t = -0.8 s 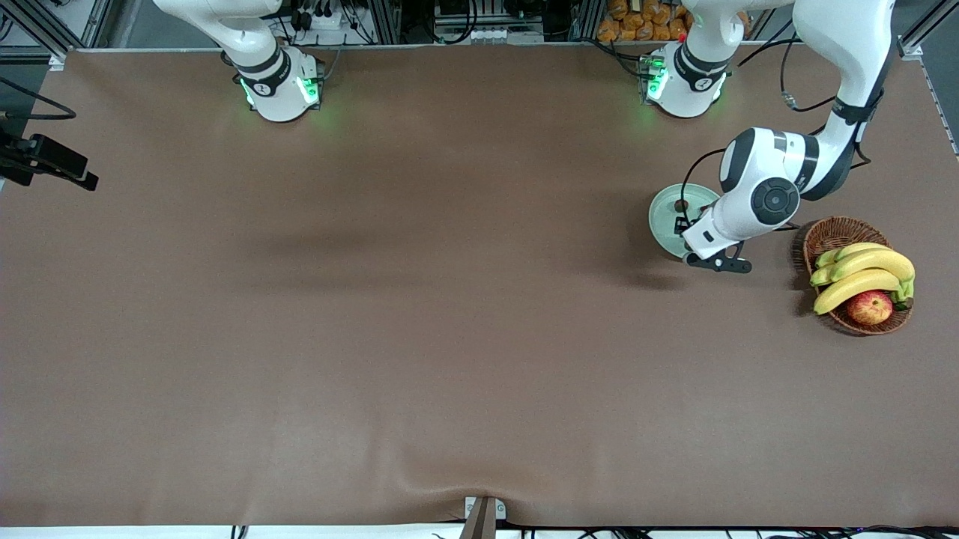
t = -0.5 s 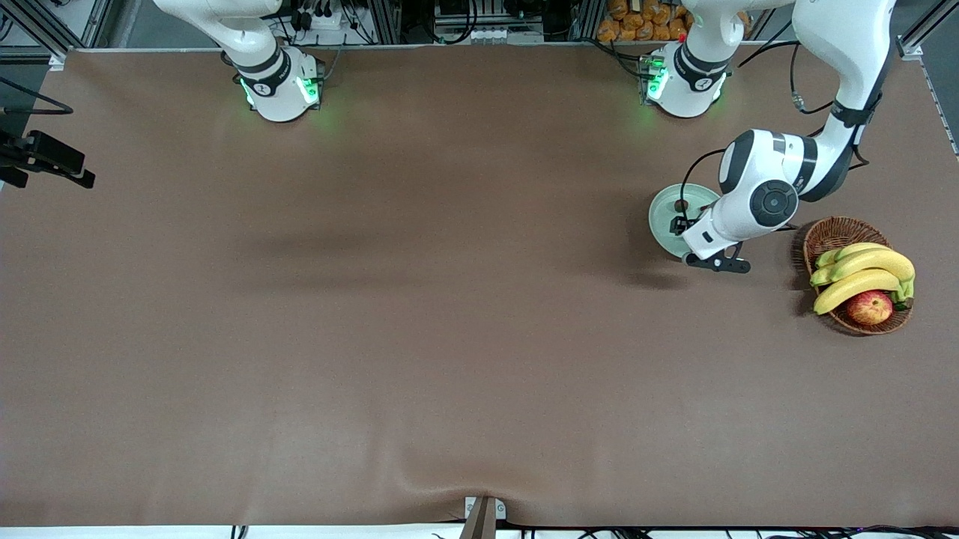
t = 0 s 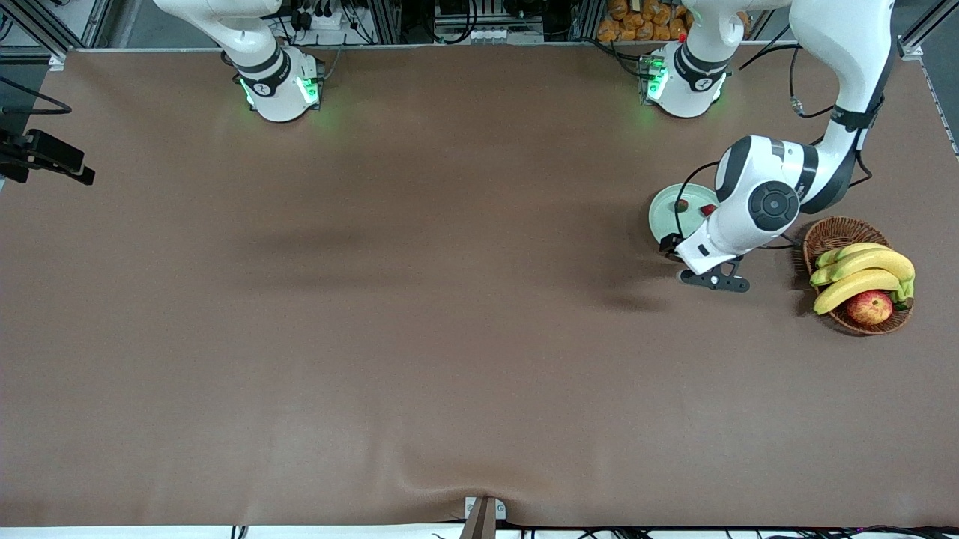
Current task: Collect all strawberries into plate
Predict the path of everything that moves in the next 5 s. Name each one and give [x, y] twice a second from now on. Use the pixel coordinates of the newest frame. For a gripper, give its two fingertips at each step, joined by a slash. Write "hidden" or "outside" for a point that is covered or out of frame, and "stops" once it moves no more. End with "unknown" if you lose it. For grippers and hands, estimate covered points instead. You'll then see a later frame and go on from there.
robot's left gripper: [669, 255]/[710, 261] [677, 282]/[721, 289] [684, 294]/[730, 301] [700, 304]/[750, 310] [717, 300]/[771, 306] [760, 254]/[824, 259] [785, 188]/[855, 191] [820, 214]/[889, 215] stops

